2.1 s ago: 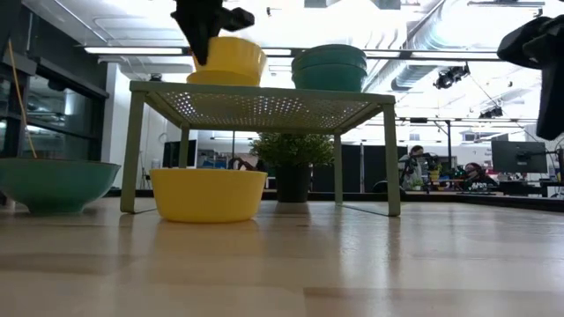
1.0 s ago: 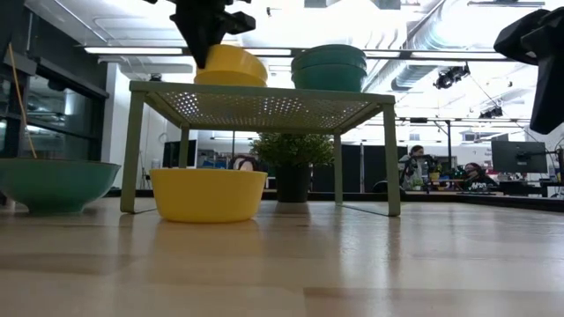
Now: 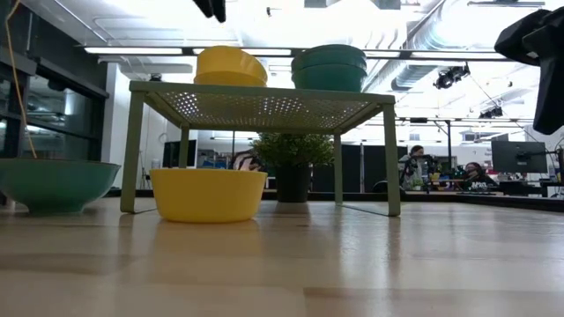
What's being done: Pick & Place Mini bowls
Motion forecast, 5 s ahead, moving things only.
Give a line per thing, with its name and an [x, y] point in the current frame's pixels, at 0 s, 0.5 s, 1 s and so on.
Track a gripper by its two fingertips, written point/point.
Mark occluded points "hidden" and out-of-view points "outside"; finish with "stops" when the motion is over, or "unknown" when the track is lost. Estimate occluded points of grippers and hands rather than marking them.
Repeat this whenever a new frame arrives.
yellow mini bowl: [232, 69] [232, 69] [232, 69] [232, 69] [232, 69] [231, 71] [230, 81] stops
robot's left gripper: [222, 26]/[210, 22] outside/[208, 0] [188, 7]/[197, 11] outside outside [241, 38]/[251, 35] [216, 58]/[228, 57] [211, 12]/[215, 8] outside outside outside
robot's right gripper: outside/[542, 130] [559, 115]/[522, 119] [559, 90]/[518, 98] [540, 84]/[503, 91] [540, 81]/[501, 88] [539, 80]/[500, 87] [538, 78]/[499, 86] [544, 78]/[503, 87] [560, 80]/[514, 91] outside/[525, 94] outside/[526, 95]

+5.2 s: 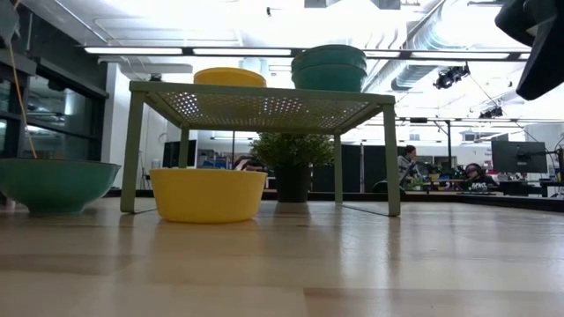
yellow mini bowl: hidden hidden hidden hidden hidden hidden hidden [193, 9] [216, 39] [227, 59] [227, 64]
robot's left gripper: outside outside outside outside outside outside [93, 24]/[93, 24] [208, 1]/[208, 1] [226, 39]/[226, 39] [225, 69]/[225, 69] [223, 75]/[223, 75]
robot's right gripper: outside/[525, 95] outside/[525, 94] outside/[523, 93] outside/[523, 93] outside/[523, 93] outside/[524, 93] outside/[525, 92] [562, 78]/[516, 90] stops

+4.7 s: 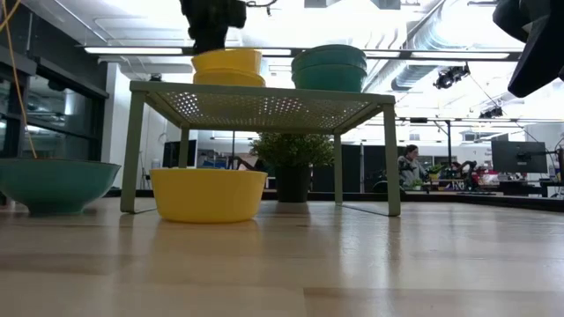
yellow mini bowl: [227, 65] [227, 64] [228, 73] [227, 78] stops
robot's left gripper: [226, 72]/[226, 72] [224, 74]/[224, 74] [227, 81]/[227, 81] [223, 84]/[224, 82] [218, 69]/[218, 63] [216, 54]/[215, 53] [207, 27]/[207, 27] outside [177, 30]/[177, 30] [188, 74]/[188, 74] [180, 144]/[180, 144]
robot's right gripper: [562, 82]/[515, 92] [562, 81]/[516, 91] [560, 80]/[514, 90] outside/[517, 92] outside/[517, 92] outside/[518, 92] outside/[519, 92] outside/[528, 92] stops

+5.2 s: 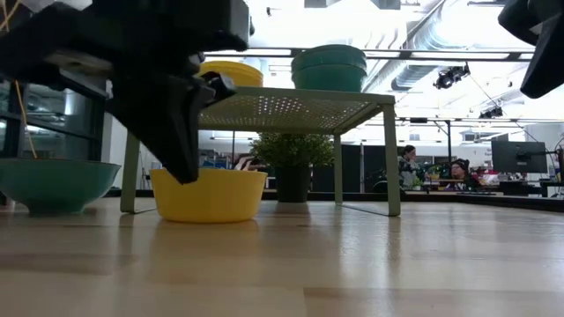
yellow mini bowl: [208, 195] [208, 195] [208, 195] [208, 195] [208, 195] [208, 195] [205, 194] [199, 194] [196, 148] [199, 44] [229, 1]
robot's left gripper: [186, 168]/[186, 168] [200, 146]/[200, 146] [176, 149]/[176, 149] [185, 147]/[173, 150] [185, 168]/[168, 176] [184, 168]/[167, 177] [181, 185]/[164, 194] [172, 200]/[169, 201] [157, 163]/[156, 163] [155, 43]/[155, 43] outside

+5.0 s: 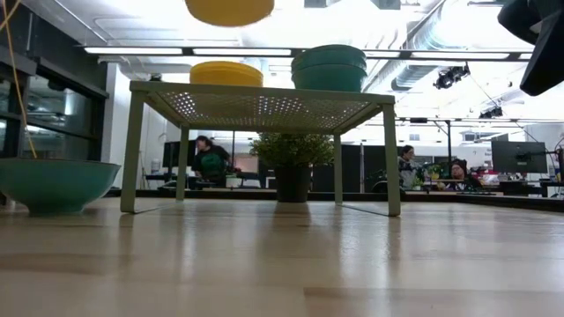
yellow mini bowl: [229, 1] [242, 25] [238, 49] [234, 54] [231, 56] [227, 59] [229, 60] [233, 59] [232, 61] stops
robot's left gripper: outside [228, 26]/[228, 26] [228, 48]/[228, 48] [214, 58]/[214, 58] [213, 59]/[213, 59] [215, 59]/[213, 59] [220, 60]/[211, 59] [223, 51]/[215, 50] [229, 40]/[222, 39] [226, 31]/[220, 31] [225, 18]/[223, 19]

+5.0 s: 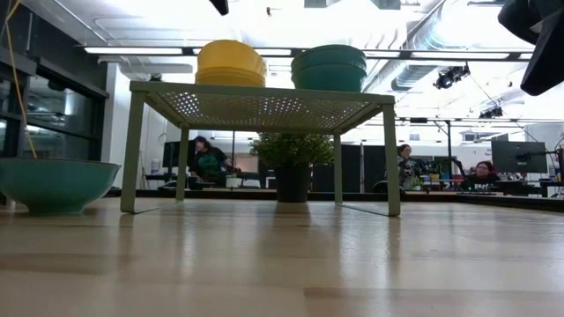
yellow mini bowl: [232, 63] [232, 63] [232, 63] [232, 63] [232, 63] [232, 66] [231, 78] stops
robot's left gripper: [225, 16]/[223, 17] [213, 23]/[213, 23] [219, 14]/[219, 15] [244, 7]/[244, 7] [253, 20]/[253, 20] [229, 40]/[229, 40] [226, 48]/[226, 48] [194, 25]/[194, 25] [91, 53]/[91, 53] outside outside
robot's right gripper: outside/[530, 90] outside/[530, 90] outside/[522, 88] outside/[519, 87] outside/[521, 87] [562, 73]/[515, 85] [562, 73]/[516, 86] outside/[521, 88] outside/[519, 89] outside/[521, 88] [562, 83]/[517, 97]

